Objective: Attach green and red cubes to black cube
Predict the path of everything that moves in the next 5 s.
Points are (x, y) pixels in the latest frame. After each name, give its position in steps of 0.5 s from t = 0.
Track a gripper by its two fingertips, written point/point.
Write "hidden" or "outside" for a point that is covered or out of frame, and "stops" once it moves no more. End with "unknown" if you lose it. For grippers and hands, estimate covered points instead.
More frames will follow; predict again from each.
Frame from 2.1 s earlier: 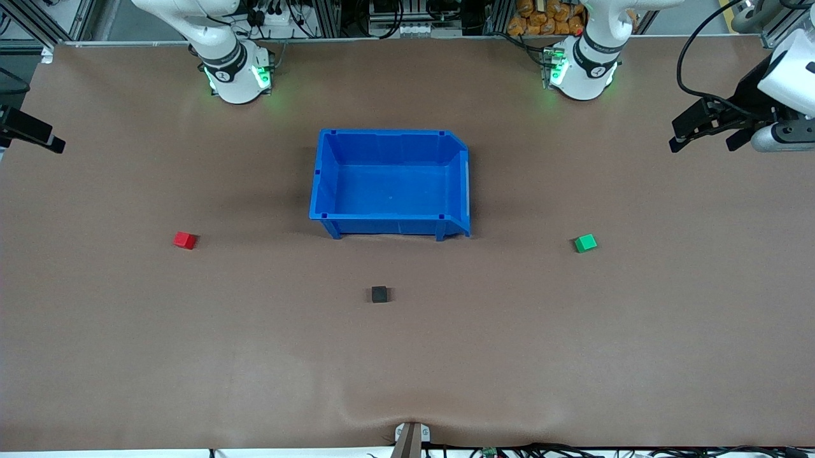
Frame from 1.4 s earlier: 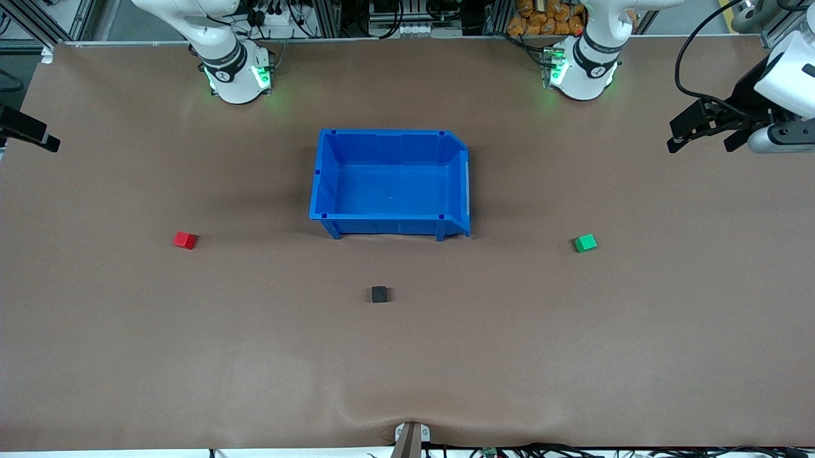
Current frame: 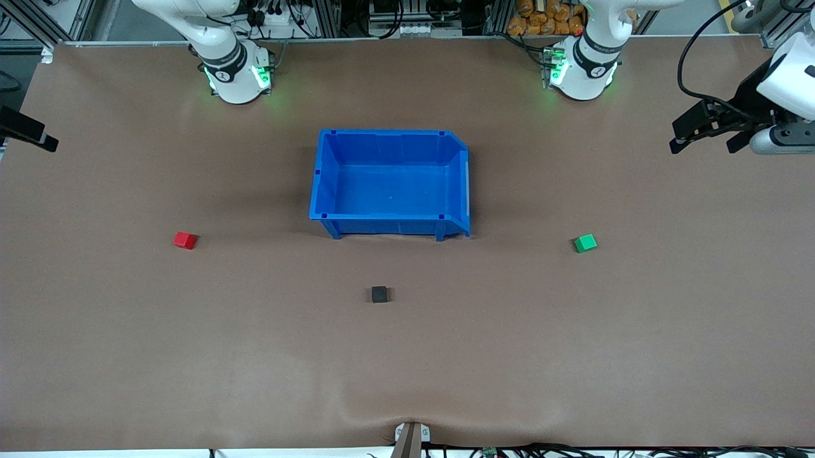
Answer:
left gripper: (56, 148)/(45, 130) (56, 148)/(45, 130) (56, 148)/(45, 130) (56, 148)/(45, 130) (57, 149)/(46, 131) (57, 149)/(46, 131) (57, 150)/(46, 132) (56, 151)/(45, 133) (54, 151)/(43, 134) (58, 156)/(46, 141) (65, 165)/(54, 152)
right gripper: (672, 150)/(675, 129) (668, 156)/(670, 136) (663, 162)/(665, 143) (659, 168)/(660, 150) (658, 174)/(660, 157) (661, 179)/(663, 162) (664, 181)/(665, 166) (658, 196)/(659, 183) (648, 215)/(650, 204) (634, 229)/(635, 219) (616, 239)/(617, 230)

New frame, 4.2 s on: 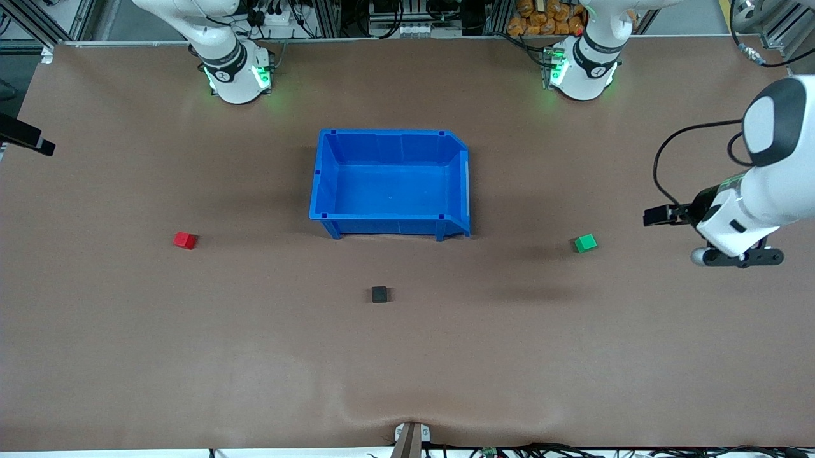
green cube: (586, 243) (586, 243) (586, 243) (586, 243) (586, 243) (586, 243) (586, 243) (583, 248) (577, 256) (572, 265) (525, 266)
left gripper: (53, 151)/(42, 135) (61, 160)/(50, 146) (68, 168)/(57, 157) (75, 176)/(65, 167) (80, 180)/(71, 171) (85, 183)/(76, 175) (93, 189)/(84, 184) (98, 193)/(89, 190) (101, 195)/(92, 193) stops
right gripper: (644, 223)/(646, 212) (626, 233)/(628, 224) (608, 244)/(610, 235) (590, 254)/(592, 246) (584, 255)/(588, 245) (578, 256)/(584, 243) (577, 255)/(584, 241) (576, 260)/(582, 245) (575, 269)/(577, 252) (574, 279)/(573, 260) (531, 282)/(529, 260)

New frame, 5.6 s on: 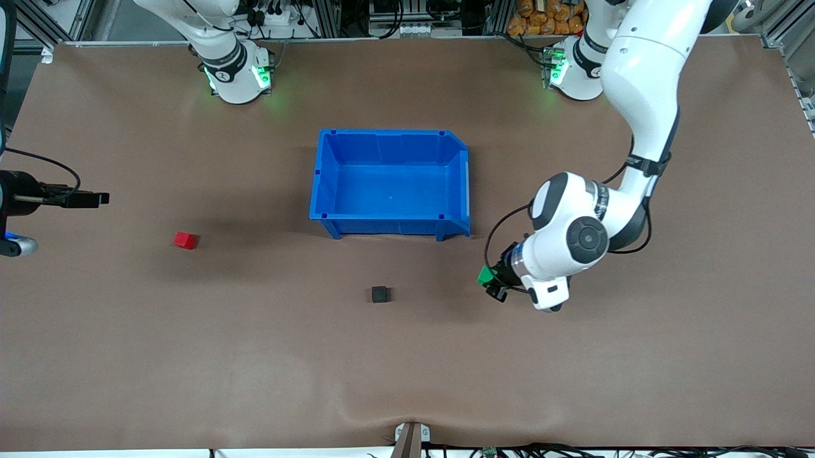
green cube: (486, 276) (461, 280) (436, 284) (410, 289) (405, 290) (401, 291) (397, 291) stops
left gripper: (108, 200)/(99, 198) (116, 210)/(108, 208) (124, 220)/(116, 218) (132, 230)/(124, 229) (139, 235)/(133, 233) (147, 240)/(141, 237) (154, 245)/(149, 241) (161, 248)/(159, 243) (168, 251)/(168, 245) (175, 252)/(177, 245) (182, 251)/(185, 243)
right gripper: (495, 295)/(490, 268) (470, 297)/(465, 272) (444, 299)/(439, 275) (419, 301)/(414, 278) (414, 302)/(409, 279) (410, 302)/(405, 280) (407, 302)/(402, 281) (406, 300)/(402, 278) (405, 299)/(402, 276) (407, 302)/(407, 275) (415, 306)/(417, 279)

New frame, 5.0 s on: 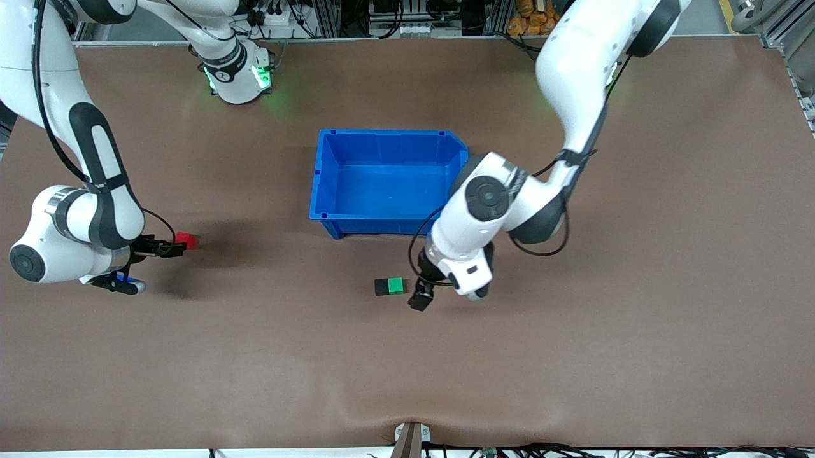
red cube: (185, 240) (185, 240) (185, 240) (189, 239) (192, 238) (194, 237) (197, 239) (202, 242) (213, 245) (218, 246) (225, 247)
left gripper: (182, 251)/(185, 243) (185, 251)/(187, 242) (185, 249)/(186, 239) (189, 249)/(188, 237) (192, 248)/(189, 236) (194, 247)/(190, 233) (196, 249)/(191, 233) (201, 251)/(195, 235) (210, 254)/(205, 237) (216, 256)/(211, 238) (222, 258)/(218, 240)
right gripper: (415, 307)/(418, 279) (472, 277)/(480, 260) (546, 237)/(550, 227) (595, 211)/(597, 198) (644, 184)/(645, 169) (659, 160)/(659, 143) (673, 153)/(675, 134) (679, 146)/(681, 125) (676, 141)/(678, 120) stops

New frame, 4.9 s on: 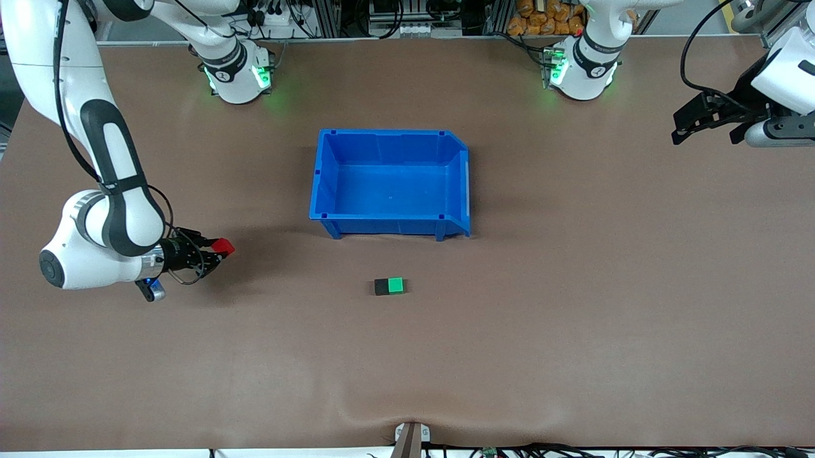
red cube: (223, 247) (231, 249) (241, 252) (256, 256) (274, 260) (291, 262) (306, 263) (317, 270) (325, 278) (335, 284) (347, 288)
left gripper: (220, 257)/(215, 239) (228, 259)/(224, 241) (239, 262)/(234, 243) (252, 266)/(248, 246) (270, 271)/(267, 251) (288, 273)/(286, 252) (302, 275)/(301, 253) (313, 281)/(312, 260) (321, 288)/(322, 268) (331, 294)/(333, 274) (343, 298)/(345, 277)

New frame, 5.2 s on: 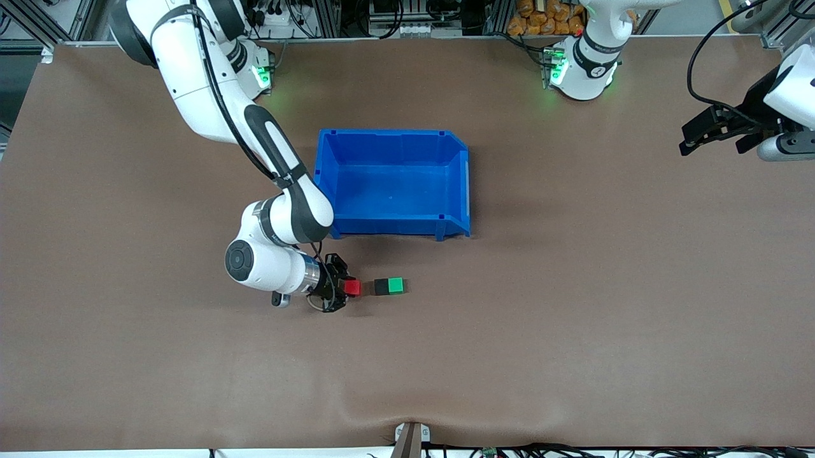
left gripper: (348, 298)/(350, 277) (353, 298)/(356, 277) (359, 298)/(361, 277) (360, 298)/(363, 277) (362, 299)/(364, 279) (366, 305)/(369, 268) (364, 308)/(368, 269) (364, 309)/(367, 270) (355, 310)/(355, 271) (338, 308)/(335, 267) (317, 304)/(311, 263)

